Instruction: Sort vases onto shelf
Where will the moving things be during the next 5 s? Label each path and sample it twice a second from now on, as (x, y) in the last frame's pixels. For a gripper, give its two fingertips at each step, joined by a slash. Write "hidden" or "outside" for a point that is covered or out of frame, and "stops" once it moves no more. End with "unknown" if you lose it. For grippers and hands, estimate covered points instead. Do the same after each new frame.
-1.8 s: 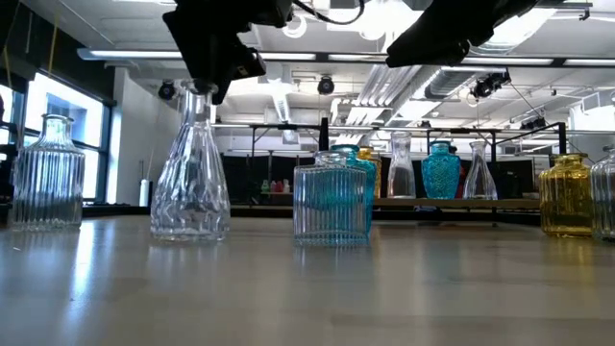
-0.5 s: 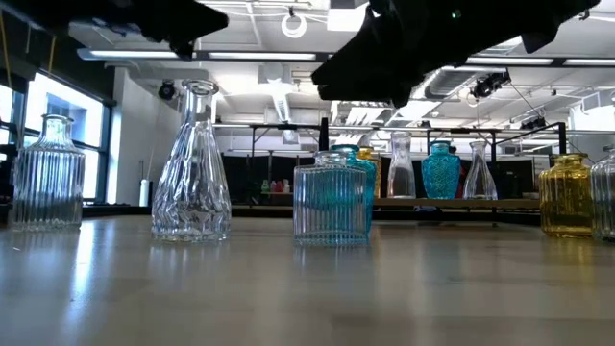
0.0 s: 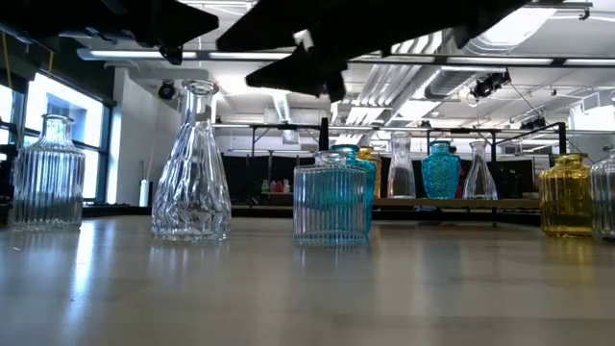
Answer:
clear conical glass vase: (191, 163) (193, 163) (194, 158) (221, 125) (356, 65) (420, 112) (415, 154) (411, 164) stops
robot's right gripper: (222, 50)/(248, 81) (189, 89)/(221, 114) (183, 109)/(198, 121) (196, 66)/(203, 73) outside (415, 90)/(421, 91) (407, 130)/(413, 131) (404, 140)/(410, 141) (404, 141)/(410, 142) (402, 142)/(416, 144) (399, 132)/(415, 134)

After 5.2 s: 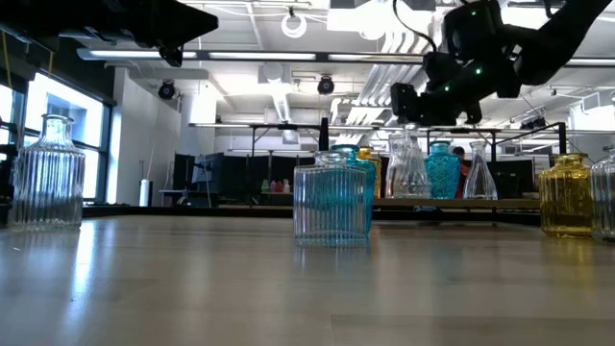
robot's left gripper: (218, 22)/(218, 22) (218, 22)/(218, 22) (218, 24)/(218, 24) (218, 24)/(218, 24) (218, 23)/(218, 23) (218, 23)/(218, 23) (218, 24)/(218, 24) (218, 24)/(218, 24) (217, 20)/(217, 20) outside outside
robot's right gripper: (398, 121)/(414, 123) (401, 112)/(413, 113) (415, 136)/(416, 136) (422, 165)/(422, 165) (417, 174)/(417, 174) (416, 170)/(416, 170) (410, 162)/(410, 162) (398, 131)/(398, 132) (375, 101)/(383, 114) (343, 126)/(357, 138) (334, 139)/(348, 149)

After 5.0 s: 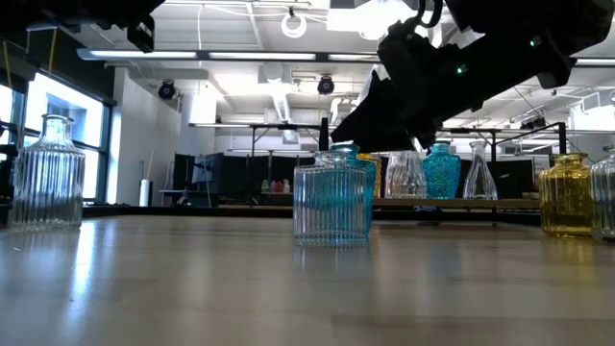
blue diamond-patterned vase: hidden hidden hidden hidden hidden hidden hidden hidden (209, 135) (235, 152) (234, 166)
robot's left gripper: outside outside outside outside outside outside outside (92, 34)/(90, 31) (207, 88)/(206, 87) (233, 103)/(231, 100) (227, 123)/(225, 120)
robot's right gripper: (334, 139)/(348, 149) (347, 103)/(357, 114) (372, 99)/(372, 101) (375, 97)/(375, 98) (383, 87)/(383, 88) (383, 87)/(382, 88) (383, 86)/(383, 86) (404, 59)/(404, 59) (429, 38)/(428, 39) (432, 44)/(432, 45) (432, 44)/(432, 45)

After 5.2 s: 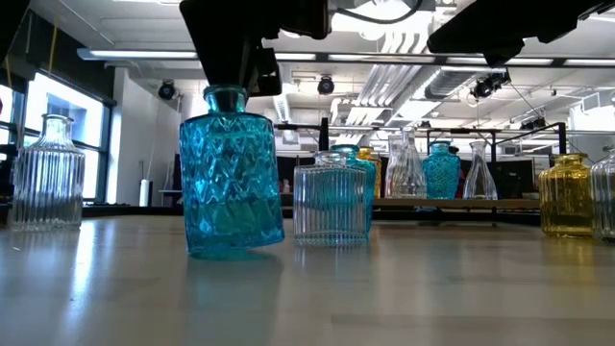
blue diamond-patterned vase: (231, 173) (235, 177) (235, 178) (235, 178) (235, 178) (227, 178) (224, 178) (221, 178) (219, 173) (303, 79) (437, 79)
robot's left gripper: (229, 125)/(226, 122) (260, 87)/(248, 72) outside outside (219, 6)/(218, 6) (218, 6)/(218, 5) outside stops
robot's right gripper: (432, 44)/(432, 45) (432, 44)/(431, 45) (423, 50)/(423, 51) (389, 42)/(384, 62) (268, 38)/(292, 72) (220, 94)/(256, 121) (213, 74)/(247, 100) (201, 90)/(233, 116) (203, 109)/(218, 120) (256, 12)/(265, 23) (434, 54)/(441, 55)

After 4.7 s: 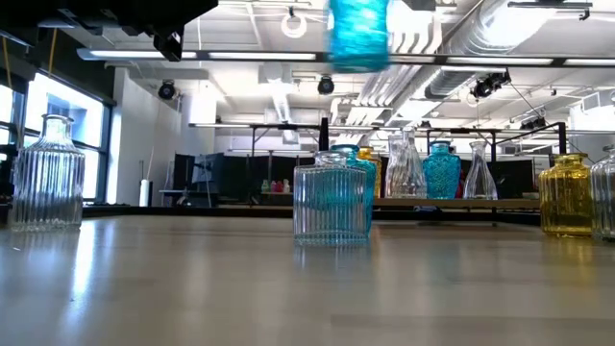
blue diamond-patterned vase: (358, 19) (455, 109) (469, 153) (461, 166) (453, 172) (457, 173) (459, 173) (459, 173) (456, 173) (451, 173) (451, 173)
robot's left gripper: outside outside outside outside outside outside outside outside outside outside (153, 26)/(151, 24)
robot's right gripper: outside (455, 87)/(464, 87) (456, 136)/(465, 137) (456, 144)/(464, 145) (444, 153)/(452, 154) (445, 153)/(461, 154) (438, 132)/(456, 133) (464, 146)/(468, 145) (475, 170)/(475, 170) (465, 166)/(466, 166) (451, 142)/(451, 142)

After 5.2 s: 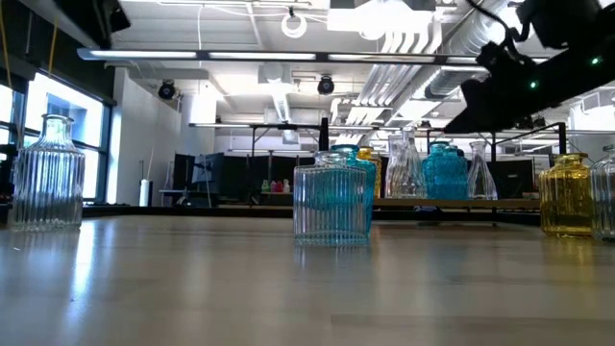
clear ribbed bottle vase: (49, 176) (49, 176) (49, 176) (61, 160) (121, 98) (189, 91) (201, 128) (213, 165) stops
robot's left gripper: (112, 50)/(106, 43) (79, 97)/(73, 88) (59, 130)/(51, 124) (64, 138)/(58, 134) (120, 58)/(113, 44) (210, 58)/(195, 41) (227, 117)/(211, 108) (228, 113)/(192, 92) (233, 40)/(200, 12) (218, 27)/outside (215, 34)/(194, 8)
robot's right gripper: (444, 130)/(444, 130) (442, 99)/(442, 99) (442, 99)/(442, 99) (441, 99)/(442, 99) (447, 72)/(447, 72) (445, 17)/(445, 17) (443, 29)/(443, 29) (443, 29)/(443, 29) (433, 35)/(433, 40) (368, 47)/(369, 75) (218, 65)/(256, 98)

